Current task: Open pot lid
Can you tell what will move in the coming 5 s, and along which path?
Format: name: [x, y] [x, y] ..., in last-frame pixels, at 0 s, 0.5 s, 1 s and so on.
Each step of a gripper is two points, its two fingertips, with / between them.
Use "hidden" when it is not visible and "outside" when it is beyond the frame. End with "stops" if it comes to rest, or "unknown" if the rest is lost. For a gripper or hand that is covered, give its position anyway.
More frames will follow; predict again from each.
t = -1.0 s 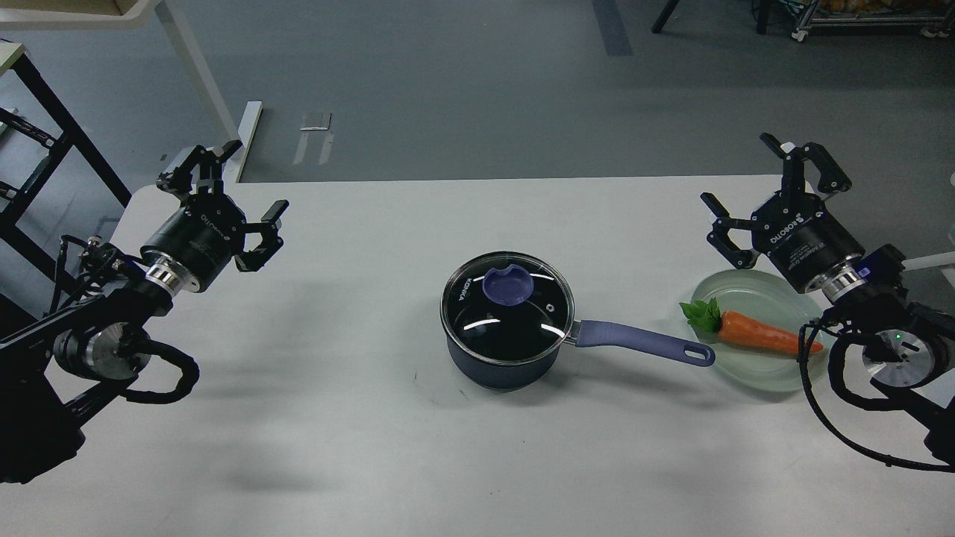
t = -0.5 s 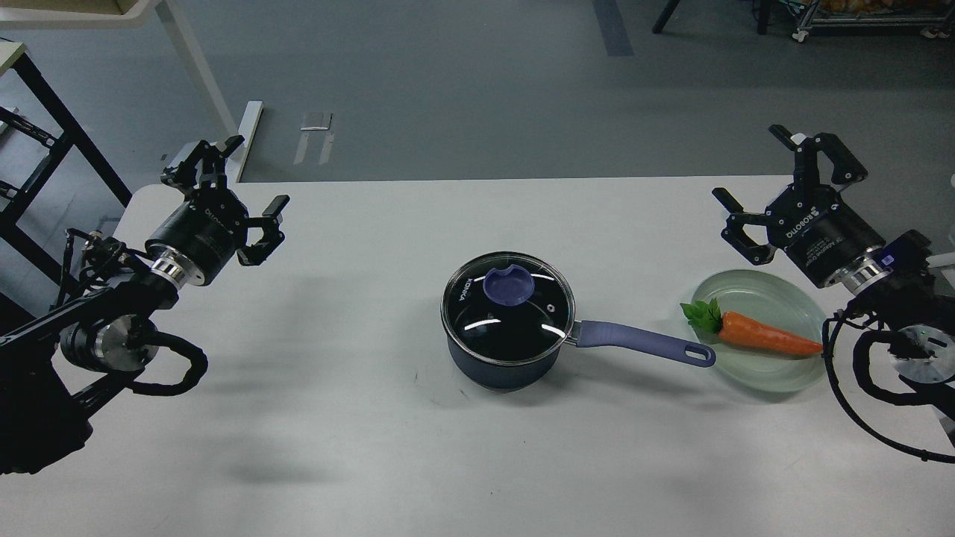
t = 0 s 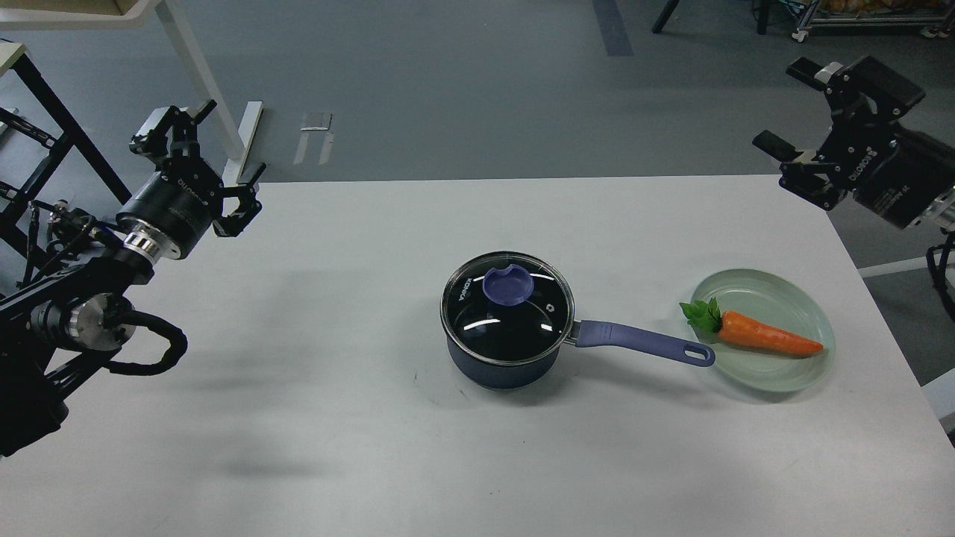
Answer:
robot's left gripper: [211, 104]/[258, 162] [208, 96]/[256, 155] [230, 97]/[274, 157] [219, 94]/[262, 154] [306, 84]/[314, 138] [422, 161]/[397, 171] [475, 257]/[444, 208] [531, 296]/[507, 237] [532, 310]/[509, 253] [539, 314]/[520, 266] [544, 297]/[535, 272]
robot's right gripper: [798, 60]/[764, 129] [664, 233]/[701, 222] [654, 350]/[677, 296] [647, 377]/[661, 331] [641, 369]/[652, 333] [641, 370]/[649, 345] stops

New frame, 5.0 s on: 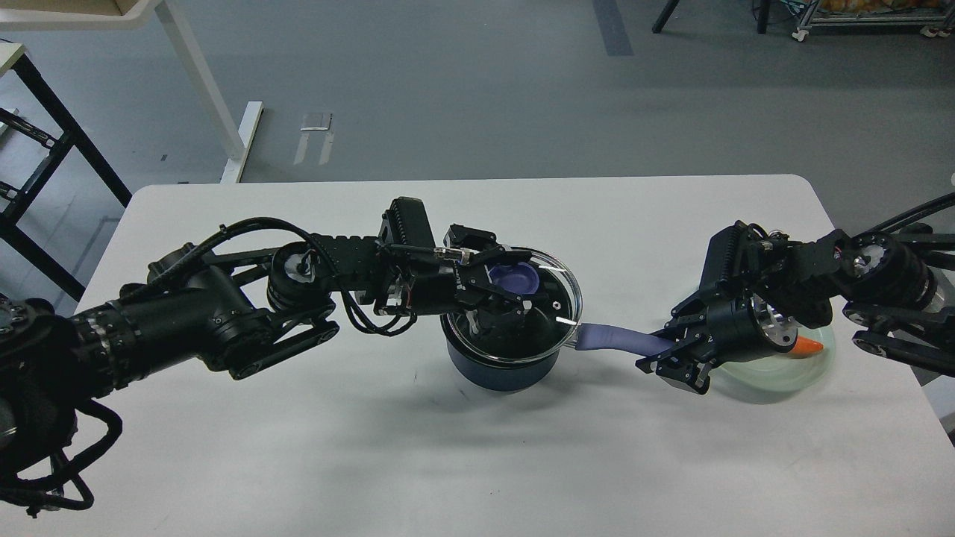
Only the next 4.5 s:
glass pot lid with blue knob: [513, 304] [414, 237] [301, 329] [282, 344] [275, 352] stops
robot's left gripper: [544, 298]/[535, 273] [450, 229]/[439, 203] [322, 317]/[310, 293] [295, 338]/[281, 313] [295, 354]/[267, 304] [304, 294]/[265, 263] [243, 133]/[246, 187] [195, 87]/[231, 151] [219, 109]/[262, 168] [242, 142]/[283, 197]
robot's right gripper: [642, 368]/[649, 346] [643, 367]/[649, 346] [642, 368]/[648, 346] [642, 368]/[649, 346] [642, 367]/[648, 346] [642, 367]/[649, 345] [646, 376]/[663, 323] [647, 279]/[680, 239] [723, 50]/[716, 113] [733, 71]/[691, 134]

